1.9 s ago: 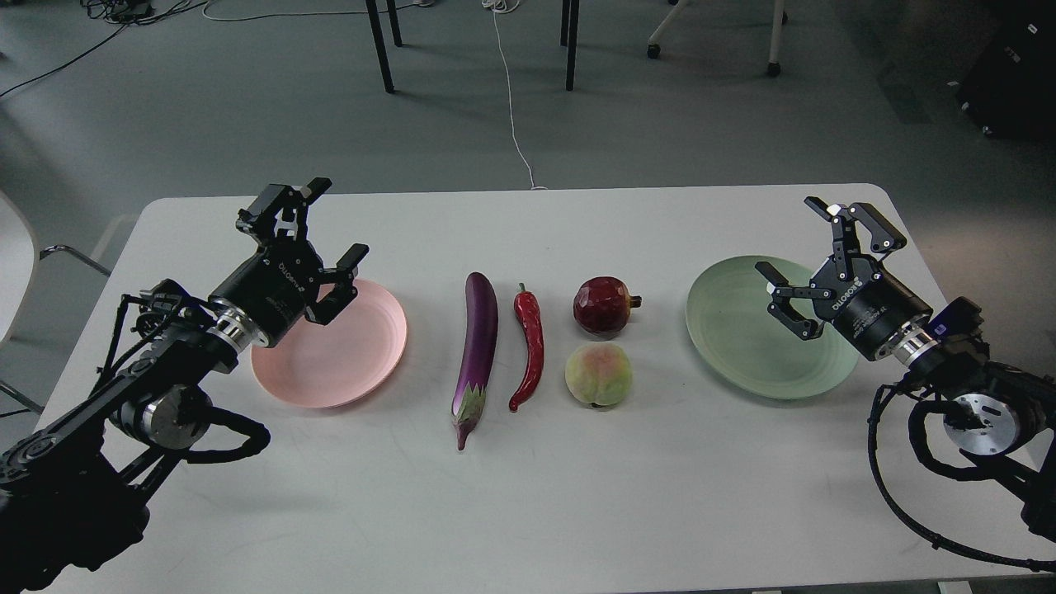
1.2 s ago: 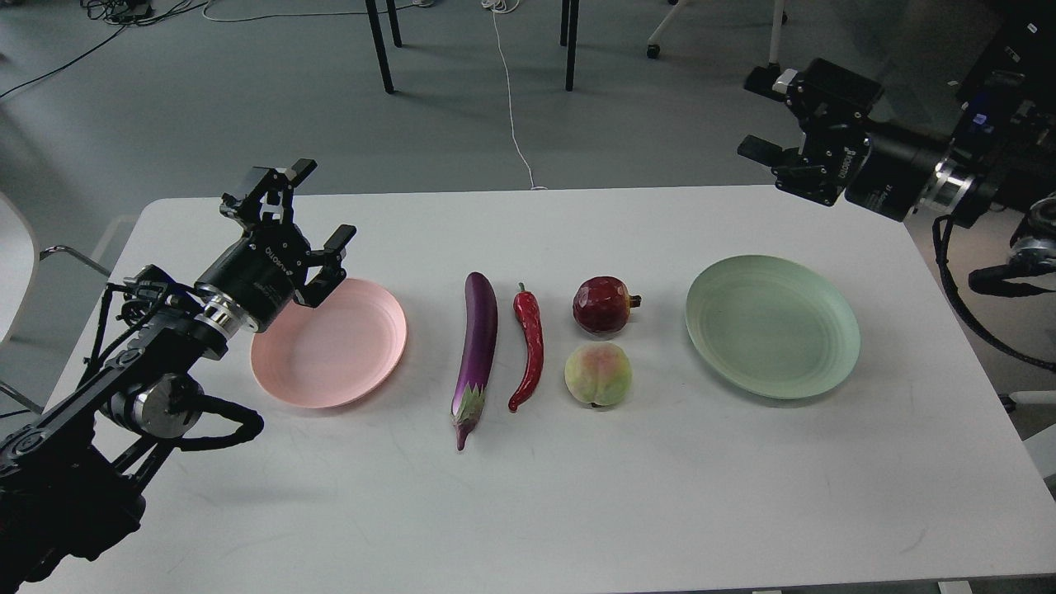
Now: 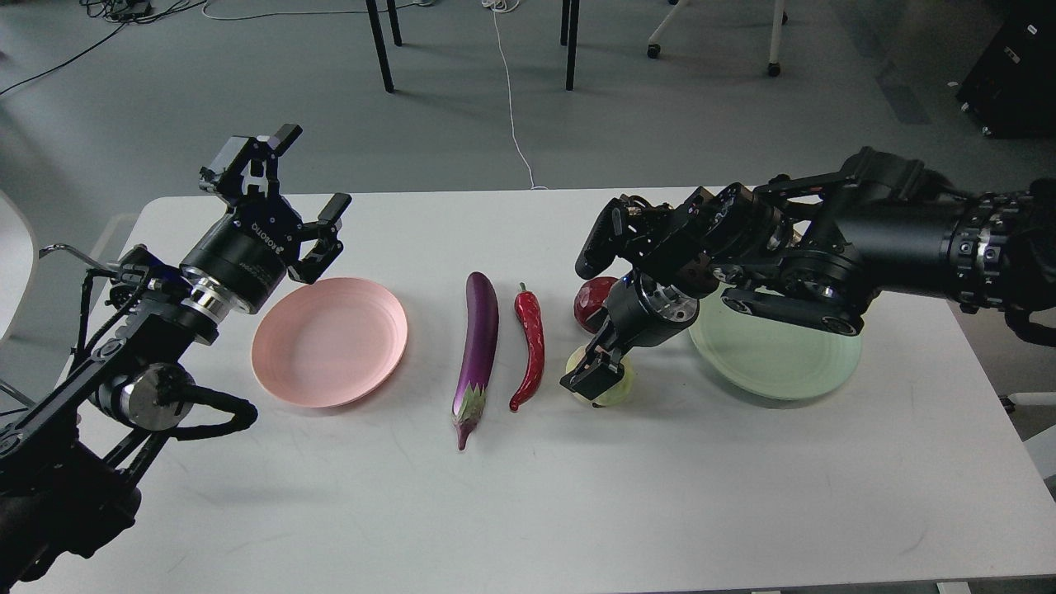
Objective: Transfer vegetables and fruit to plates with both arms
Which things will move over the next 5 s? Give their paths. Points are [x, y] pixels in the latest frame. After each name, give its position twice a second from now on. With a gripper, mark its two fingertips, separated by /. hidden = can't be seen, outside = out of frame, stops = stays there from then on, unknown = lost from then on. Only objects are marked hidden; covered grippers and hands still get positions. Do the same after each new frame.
yellow-green peach: [599, 375] [599, 375] [599, 378] [721, 323] [791, 312] [780, 344] stops
robot's right gripper: [570, 385]/[595, 330] [569, 391]/[592, 336] [584, 389]/[595, 362] [641, 287]/[652, 266] [781, 326]/[795, 306] [769, 361]/[799, 314] [687, 293]/[719, 243] [585, 315]/[613, 264] [572, 313]/[599, 261] [581, 326]/[607, 276] [593, 321]/[601, 303]

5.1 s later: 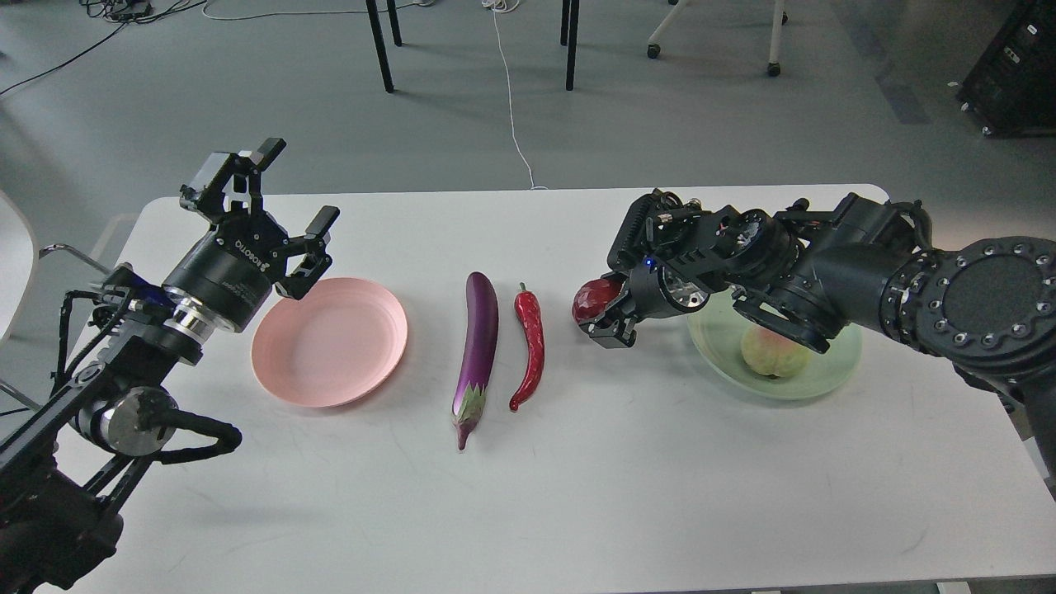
dark red pomegranate: [601, 307] [685, 291] [769, 276] [781, 274] [776, 276] [786, 279] stops
purple eggplant: [475, 356] [475, 356] [475, 356] [475, 356] [475, 356] [475, 356] [475, 356] [475, 356] [475, 356] [466, 339] [372, 281]
robot's left gripper: [284, 145]/[338, 208] [286, 140]/[341, 204] [289, 140]/[343, 204] [291, 132]/[338, 198] [450, 223]/[426, 249] [510, 306]/[461, 279] [490, 328]/[438, 304] [499, 346]/[446, 327] [501, 360]/[474, 352] [484, 346]/[464, 342] [392, 278]/[370, 280]
robot's right gripper: [589, 311]/[597, 293] [729, 233]/[742, 215] [766, 294]/[798, 253] [740, 211]/[788, 177] [803, 122]/[780, 185] [880, 144]/[830, 205] [894, 145]/[843, 207] [894, 149]/[843, 211] [892, 160]/[843, 220] [886, 172]/[838, 232] [885, 172]/[837, 232]

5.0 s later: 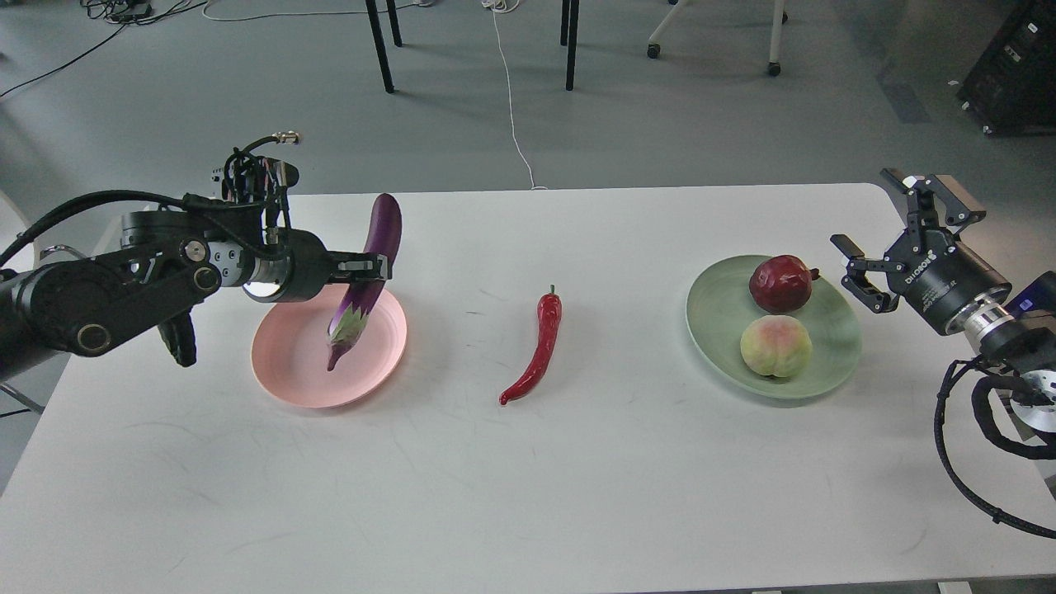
purple eggplant: [368, 279] [352, 308] [333, 335] stops
red chili pepper: [540, 346] [540, 346] [540, 346] [540, 346] [540, 346] [540, 346] [535, 305] [445, 305] [375, 330] [362, 345] [365, 346]
robot's left gripper: [384, 278]/[361, 281] [331, 320]/[277, 327] [343, 289]/[286, 296] [571, 313]/[518, 285] [573, 363]/[524, 330] [545, 362]/[531, 354] [555, 334]/[546, 330] [440, 291]/[429, 293] [378, 341]/[366, 344] [388, 335]/[337, 350] [466, 169]/[443, 221]
robot's right gripper: [885, 172]/[837, 232] [884, 174]/[837, 234] [887, 172]/[839, 232] [907, 169]/[858, 230] [921, 171]/[872, 232] [921, 177]/[872, 238] [919, 178]/[870, 238] [902, 181]/[854, 241] [890, 187]/[844, 247] [889, 188]/[842, 247] [889, 166]/[840, 228]

